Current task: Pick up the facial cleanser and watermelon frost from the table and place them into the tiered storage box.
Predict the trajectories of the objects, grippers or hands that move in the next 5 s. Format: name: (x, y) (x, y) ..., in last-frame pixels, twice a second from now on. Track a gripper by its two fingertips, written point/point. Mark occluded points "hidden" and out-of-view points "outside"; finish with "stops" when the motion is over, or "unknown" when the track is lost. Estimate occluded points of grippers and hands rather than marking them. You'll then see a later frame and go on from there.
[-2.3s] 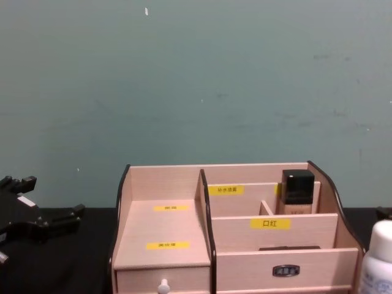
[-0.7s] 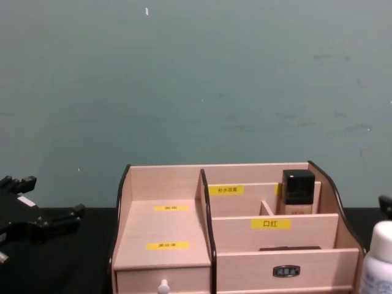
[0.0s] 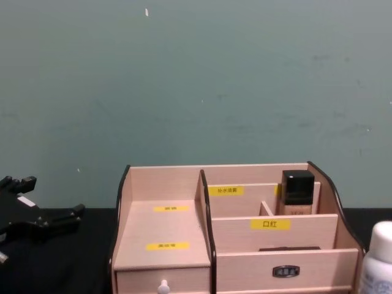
white spray bottle: (380, 284) (380, 284) (380, 284) (380, 284) (380, 284) (380, 284) (380, 284) (379, 284) (381, 280) (384, 261) (369, 236)
right gripper: outside outside outside outside (363, 287)/(391, 246) (359, 286)/(391, 245) (359, 283)/(391, 248) (363, 278)/(391, 256) (365, 272)/(391, 251) (370, 247)/(390, 226) (352, 221)/(383, 200)

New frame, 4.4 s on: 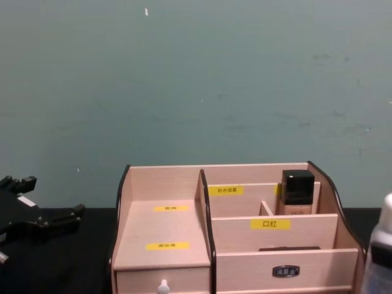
white spray bottle: (387, 266) (372, 241) (357, 216) (320, 188) (287, 152) (266, 144) (252, 146) (247, 161) (246, 181) (245, 194) (243, 197)
right gripper: (373, 252)/(391, 231) (355, 226)/(384, 205) (338, 199)/(377, 180) (299, 172)/(339, 152) (266, 135)/(303, 120) (247, 127)/(281, 115) (234, 130)/(267, 118) (229, 145)/(262, 133) (229, 166)/(261, 153) (228, 179)/(261, 165) (243, 197)/(278, 177)

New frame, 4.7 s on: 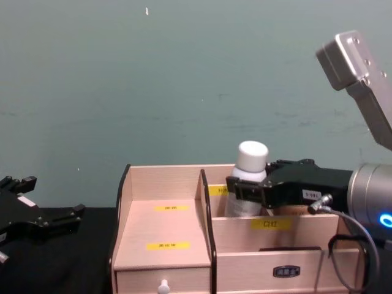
white spray bottle: (245, 198) (242, 197) (239, 196) stops
right gripper: (228, 184)/(260, 170) (252, 206)/(290, 182) (277, 228)/(320, 195) (299, 250)/(346, 212) (314, 270)/(357, 249) (328, 290)/(367, 287) (312, 293)/(348, 293) (292, 293)/(325, 293) (287, 293)/(320, 293) (284, 293)/(315, 293) (286, 293)/(310, 293)

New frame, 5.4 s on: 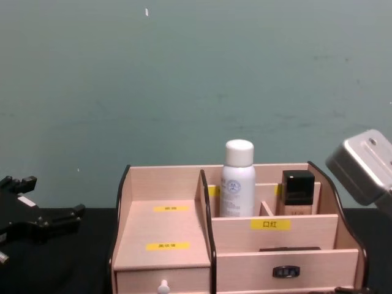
clear jar with blue lid: hidden (290, 293) (265, 289) (207, 260) (182, 222) (180, 219) (178, 216) (175, 221) stops
right gripper: (286, 293)/(310, 293) (268, 293)/(301, 286) (235, 285)/(274, 256) (175, 254)/(216, 225) (154, 213)/(189, 194) (153, 210)/(188, 192) (152, 208)/(186, 190) (145, 209)/(202, 185) (158, 162)/(218, 137) (257, 129)/(316, 102) (317, 160)/(358, 133)

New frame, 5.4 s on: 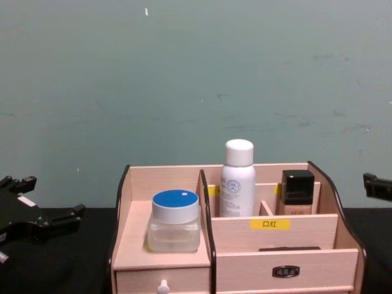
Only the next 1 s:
right gripper: (366, 184)/(391, 157) (366, 188)/(391, 161) (366, 192)/(391, 165)

